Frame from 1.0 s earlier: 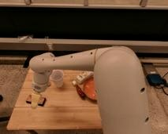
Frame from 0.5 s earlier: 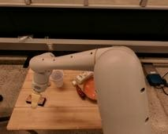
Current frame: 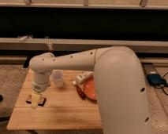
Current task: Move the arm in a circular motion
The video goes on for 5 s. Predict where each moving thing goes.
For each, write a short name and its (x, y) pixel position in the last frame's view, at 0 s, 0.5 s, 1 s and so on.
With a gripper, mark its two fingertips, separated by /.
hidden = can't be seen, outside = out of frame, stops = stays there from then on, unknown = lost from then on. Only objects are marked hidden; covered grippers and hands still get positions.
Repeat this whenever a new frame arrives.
robot's right gripper: (33, 109)/(41, 93) (33, 109)/(41, 93) (33, 109)/(41, 93) (33, 109)/(40, 92) (37, 117)/(45, 97) (53, 129)/(64, 107) (75, 130)/(86, 111) (85, 116)/(96, 102) (87, 104)/(97, 91) (87, 94)/(95, 82) (81, 86)/(89, 74)

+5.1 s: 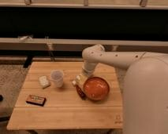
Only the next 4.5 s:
robot's right gripper: (80, 85)/(87, 72) (69, 78)/(76, 66) (55, 73)/(58, 59) (39, 80)/(39, 63) (27, 92)/(25, 72) (40, 103)/(40, 79) (61, 115)/(66, 90) (81, 114)/(88, 94) (90, 102)/(97, 86) (89, 92)/(95, 78)

